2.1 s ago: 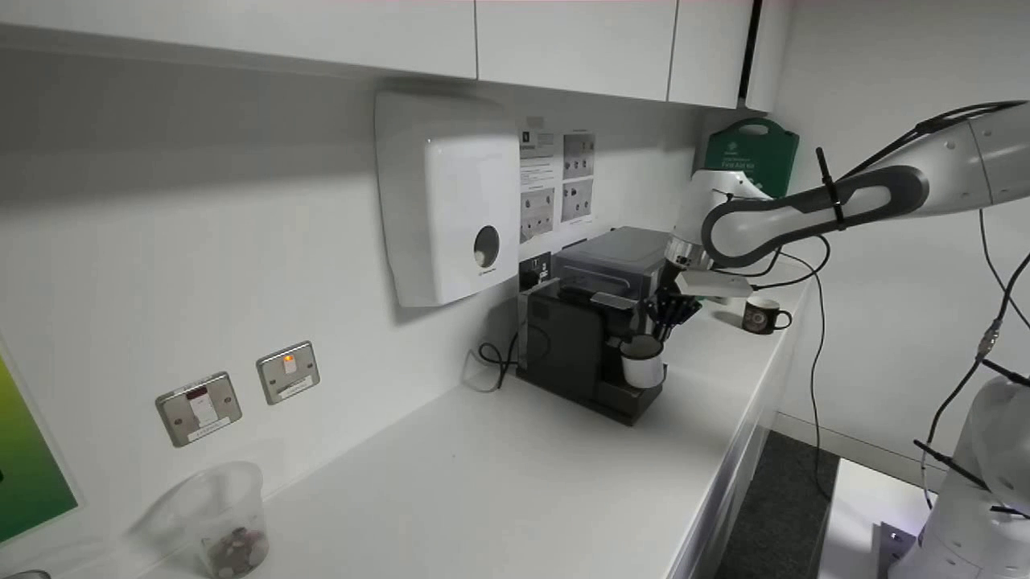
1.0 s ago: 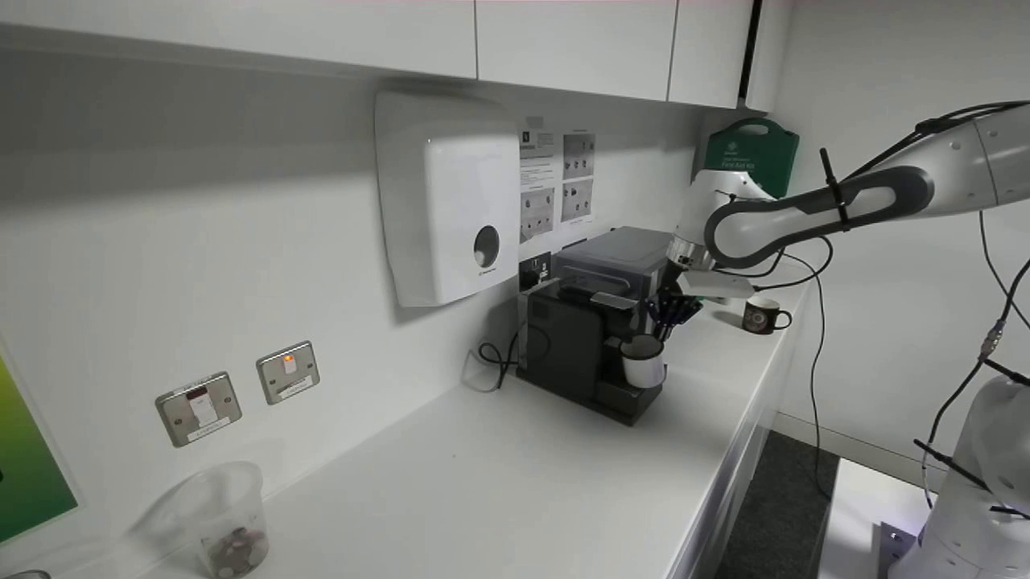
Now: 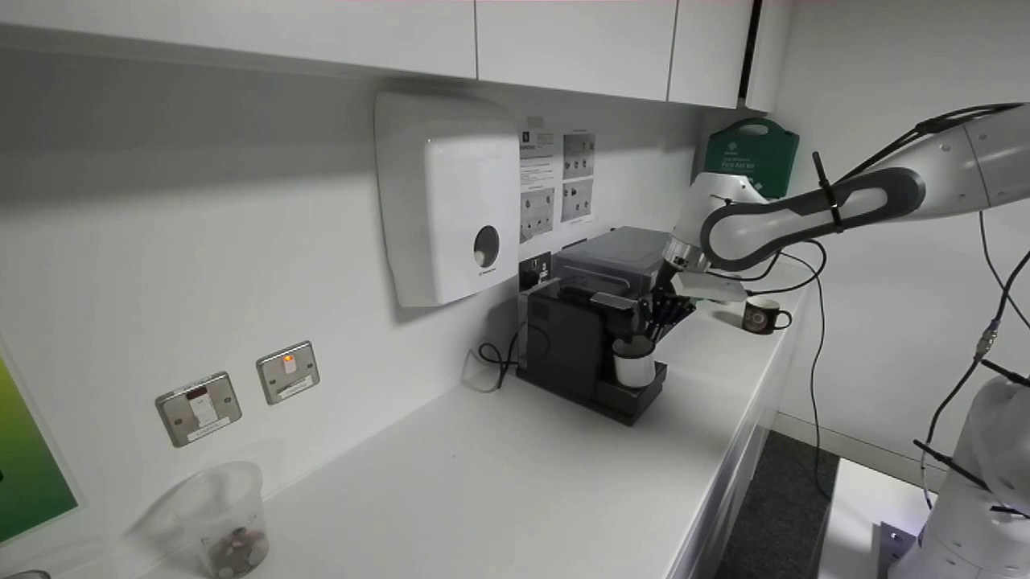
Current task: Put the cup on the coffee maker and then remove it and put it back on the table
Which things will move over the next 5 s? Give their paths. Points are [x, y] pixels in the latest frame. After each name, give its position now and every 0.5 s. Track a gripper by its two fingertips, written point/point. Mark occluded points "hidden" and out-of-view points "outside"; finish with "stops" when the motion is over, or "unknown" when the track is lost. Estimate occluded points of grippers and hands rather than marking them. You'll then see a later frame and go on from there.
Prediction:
gripper: [652, 340]/[649, 339] [663, 343]/[642, 341] [675, 346]/[640, 345] [675, 349]/[640, 347] [673, 355]/[641, 355] [662, 360]/[650, 360] stops

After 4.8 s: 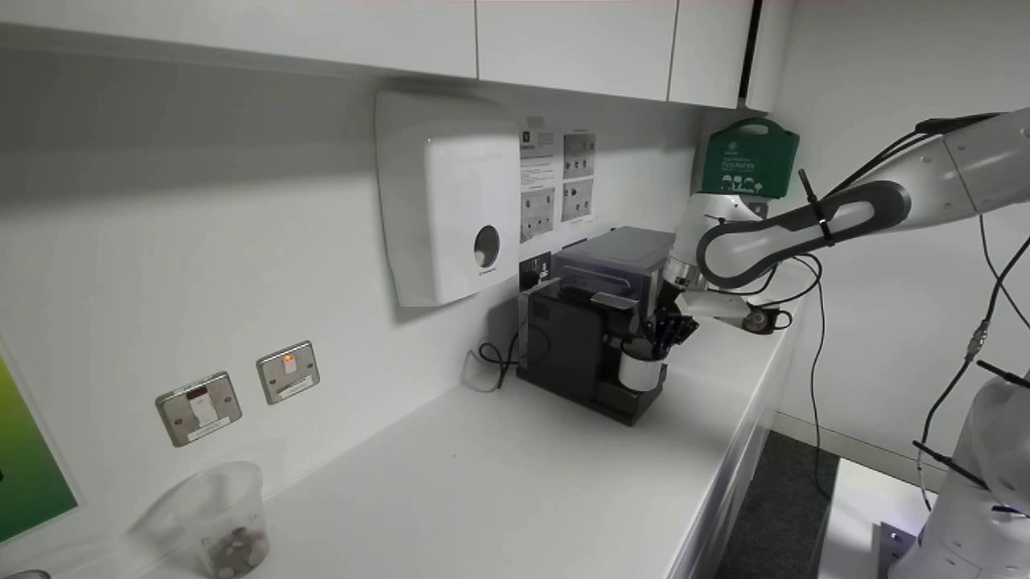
white mug with dark rim: [641, 365] [642, 368] [649, 374] [657, 379] [665, 387] [675, 404] [683, 422] [688, 439] [690, 449] stops
gripper: [658, 359]/[656, 359] [659, 363]/[656, 363] [664, 365]/[661, 365] [673, 370]/[670, 370] [682, 379]/[679, 380] [693, 396]/[690, 397] [702, 414]/[699, 414] [705, 429]/[702, 430] [710, 443]/[707, 443] [705, 441]/[702, 442] [701, 441]/[698, 441]

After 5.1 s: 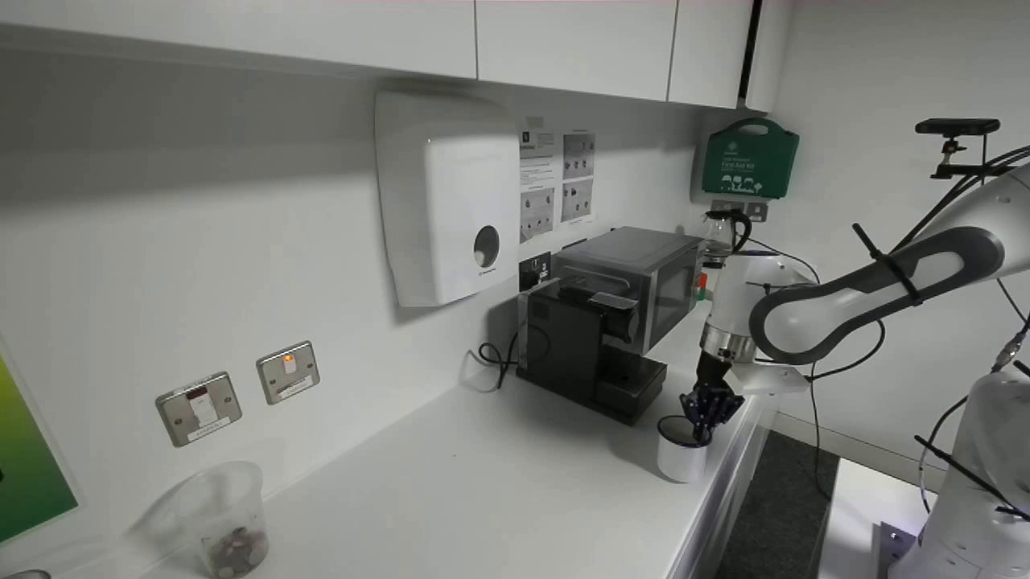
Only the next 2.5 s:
gripper: [701, 440]/[698, 441] [710, 438]/[691, 440] [720, 424]/[682, 426] [728, 405]/[690, 402] [725, 378]/[696, 382] [711, 356]/[693, 365]

